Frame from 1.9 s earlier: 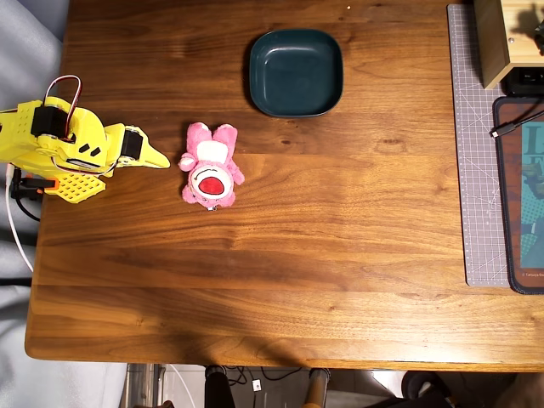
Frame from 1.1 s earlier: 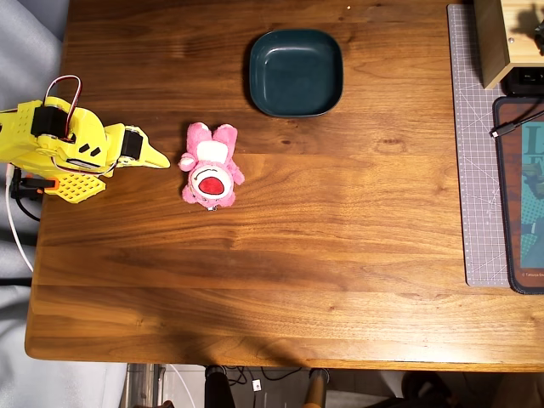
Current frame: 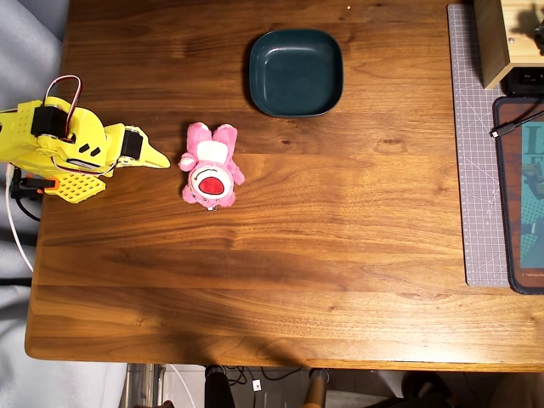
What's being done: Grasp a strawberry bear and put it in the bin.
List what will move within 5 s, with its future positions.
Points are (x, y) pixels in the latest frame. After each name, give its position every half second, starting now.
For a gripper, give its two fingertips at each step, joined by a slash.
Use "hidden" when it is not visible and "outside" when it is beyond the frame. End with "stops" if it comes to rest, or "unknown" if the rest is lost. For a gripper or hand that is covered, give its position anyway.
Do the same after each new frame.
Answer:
yellow robot gripper: (168, 165)/(167, 166) (168, 165)/(167, 166) (168, 165)/(167, 166) (168, 165)/(167, 166) (178, 166)/(165, 168) (195, 154)/(165, 158) (211, 148)/(167, 153) (223, 163)/(178, 164) (234, 176)/(187, 174) (241, 169)/(186, 168) (238, 167)/(181, 167)

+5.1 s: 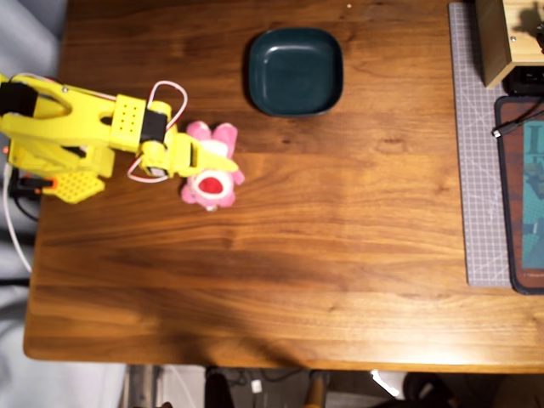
pink plush bear: (211, 165) (211, 165) (211, 165) (210, 165) (204, 166) (192, 167) (216, 111) (245, 54) (265, 25) (284, 47) (291, 43)
yellow robot gripper: (237, 167)/(179, 167) (247, 161)/(183, 163) (245, 164)/(181, 165) (239, 169)/(179, 168) (227, 171)/(178, 170) (202, 169)/(178, 170) (230, 113)/(206, 118) (257, 54)/(237, 65) (275, 19)/(258, 33) (296, 45)/(280, 57) (304, 43)/(288, 56)

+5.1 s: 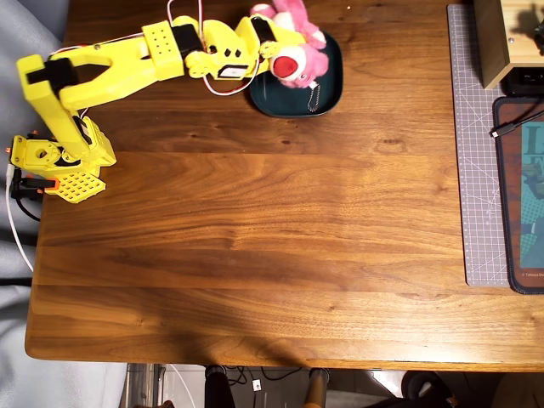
pink plush bear: (292, 40) (298, 44) (306, 49) (320, 80) stops
yellow robot gripper: (305, 40)/(289, 54) (312, 42)/(295, 57) (323, 35)/(301, 60) (327, 31)/(302, 62) (303, 48)/(286, 67) (227, 76)/(223, 82) (182, 144)/(178, 147) (173, 173)/(170, 173) (168, 173)/(166, 173) (168, 164)/(167, 165) (167, 163)/(166, 164)

